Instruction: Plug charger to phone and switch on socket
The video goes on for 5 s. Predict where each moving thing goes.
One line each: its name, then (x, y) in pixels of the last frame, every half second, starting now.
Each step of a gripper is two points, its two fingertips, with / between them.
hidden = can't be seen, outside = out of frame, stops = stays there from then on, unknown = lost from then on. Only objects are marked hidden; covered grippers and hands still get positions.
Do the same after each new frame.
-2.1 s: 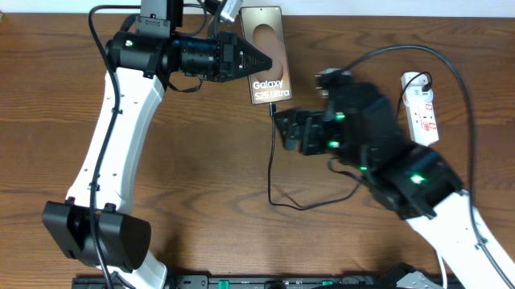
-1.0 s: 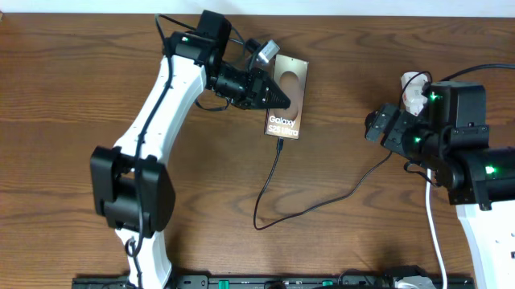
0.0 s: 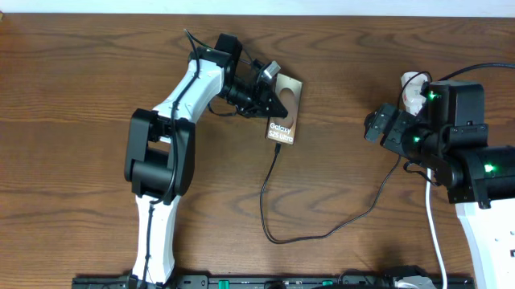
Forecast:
Galaxy smartphone: (284, 109) (282, 112) (278, 116) (276, 120) (274, 122) (274, 125) (273, 125) (272, 126) (266, 125) (259, 123) (259, 123)
robot's left gripper: (287, 116)/(288, 116) (284, 119)/(285, 119) (281, 123)/(281, 123) (279, 127)/(280, 127) (277, 128)/(278, 128) (275, 132)/(278, 130) (270, 132)/(281, 129) (264, 129)/(282, 124) (251, 126)/(276, 123) (233, 123)/(262, 122) (216, 109)/(248, 109)

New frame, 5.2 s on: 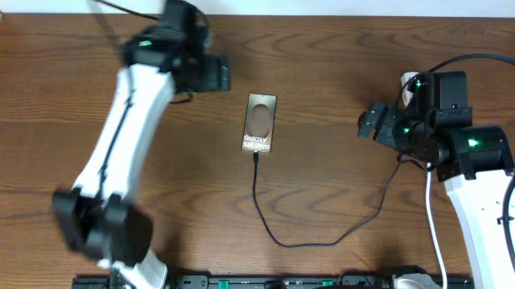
robot's left gripper: (194, 80)/(230, 78) (140, 71)/(180, 61) (145, 82)/(183, 72) (136, 96)/(177, 86) (103, 109)/(152, 96) stops
robot's right gripper: (362, 119)/(403, 136) (367, 105)/(408, 122) (337, 106)/(370, 116) (350, 108)/(387, 122) (450, 99)/(481, 128) (469, 101)/(499, 131) (441, 109)/(464, 137) (440, 101)/(458, 131) (437, 102)/(455, 132) (434, 103)/(453, 133) (430, 106)/(450, 136)

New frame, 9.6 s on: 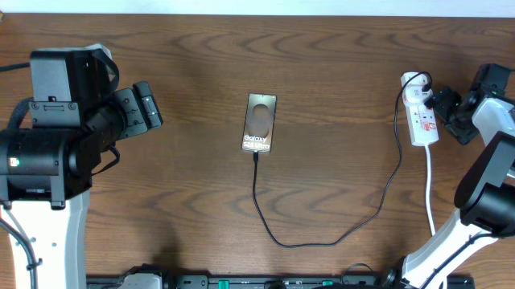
robot's right gripper: (431, 105)/(456, 131) (430, 105)/(455, 131) (429, 105)/(455, 131) (427, 106)/(452, 132) (424, 99)/(455, 125) (439, 116)/(476, 145) (437, 157)/(477, 186) (428, 175)/(468, 205) stops

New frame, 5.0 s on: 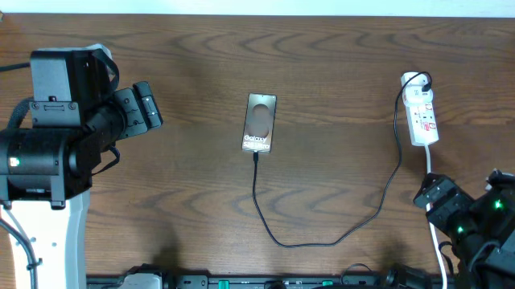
robot's left gripper: (102, 109)/(151, 97) (102, 109)/(151, 97) (102, 109)/(151, 97) (102, 109)/(151, 97) (102, 109)/(151, 97) (102, 109)/(151, 97) (102, 109)/(151, 97) (102, 115)/(151, 103) (114, 161)/(158, 151) (126, 166)/(166, 161) (130, 168)/(169, 164)
robot's right gripper: (429, 177)/(468, 207) (432, 187)/(476, 214) (398, 174)/(445, 180) (376, 169)/(422, 167) (370, 165)/(414, 162) stops

